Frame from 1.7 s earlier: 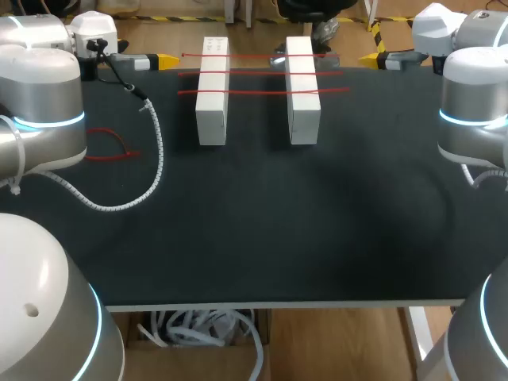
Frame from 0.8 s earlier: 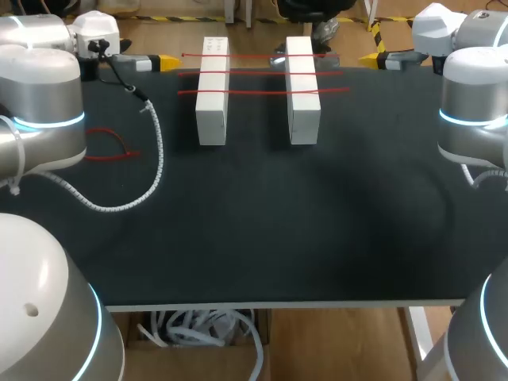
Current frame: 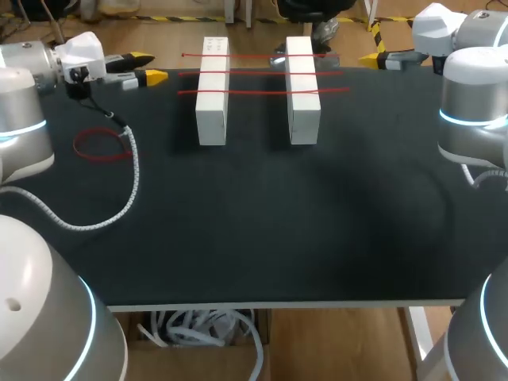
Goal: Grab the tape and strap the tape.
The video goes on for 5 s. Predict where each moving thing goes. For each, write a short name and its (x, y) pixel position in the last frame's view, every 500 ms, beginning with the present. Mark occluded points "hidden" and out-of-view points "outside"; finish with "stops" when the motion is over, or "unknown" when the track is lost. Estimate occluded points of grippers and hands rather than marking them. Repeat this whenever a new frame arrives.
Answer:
robot's left gripper: (154, 65) (160, 72) (167, 80) (172, 85) (177, 90) stops

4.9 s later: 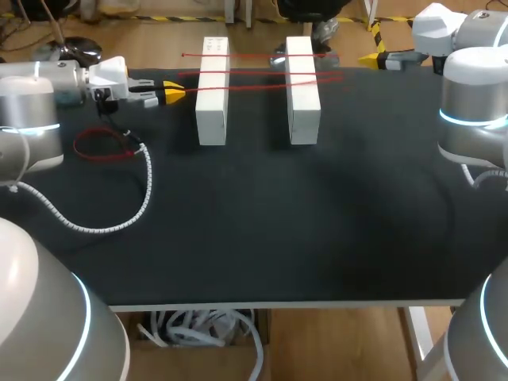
red zip tie: (263, 87) (262, 77) (261, 67) (267, 48) (283, 17) (289, 10) (293, 3) stops
robot's left gripper: (178, 90) (179, 87) (177, 59) (186, 24) (202, 5) outside outside stops
robot's right gripper: (386, 41) (386, 41) (386, 41) (386, 41) (386, 41) (386, 41) (386, 41) (386, 41) (386, 41) (376, 38) (373, 53)

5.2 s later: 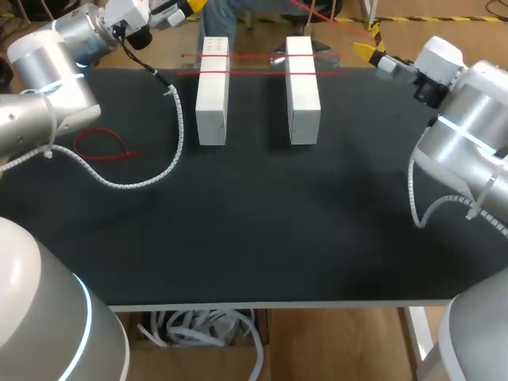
robot's right gripper: (373, 52) (363, 48) (364, 49) (363, 33) (383, 48) (375, 42) (368, 31) (360, 27) (361, 24) (362, 21) (366, 21)

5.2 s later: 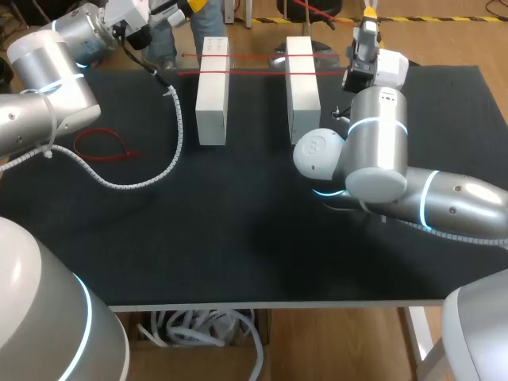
red zip tie: (296, 2) (296, 2) (295, 5) (296, 2) (293, 9) (290, 17) (287, 24) (284, 36) (282, 43) (280, 48) (280, 50)
robot's right gripper: (366, 22) (361, 22) (360, 22) (360, 22) (359, 27) (361, 30) (360, 29) (356, 31) (354, 33) stops

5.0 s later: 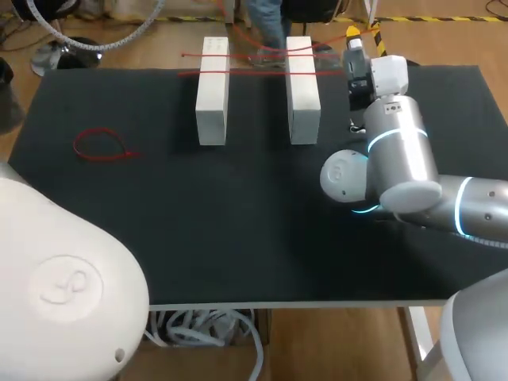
red zip tie: (280, 50) (279, 54) (280, 55) (280, 55) (281, 56) (281, 52) (280, 47) (276, 46) (274, 40) (271, 35) (266, 42)
robot's right gripper: (352, 34) (349, 33) (347, 32) (344, 34) (345, 32) (344, 23) (343, 15) (339, 14) outside outside outside

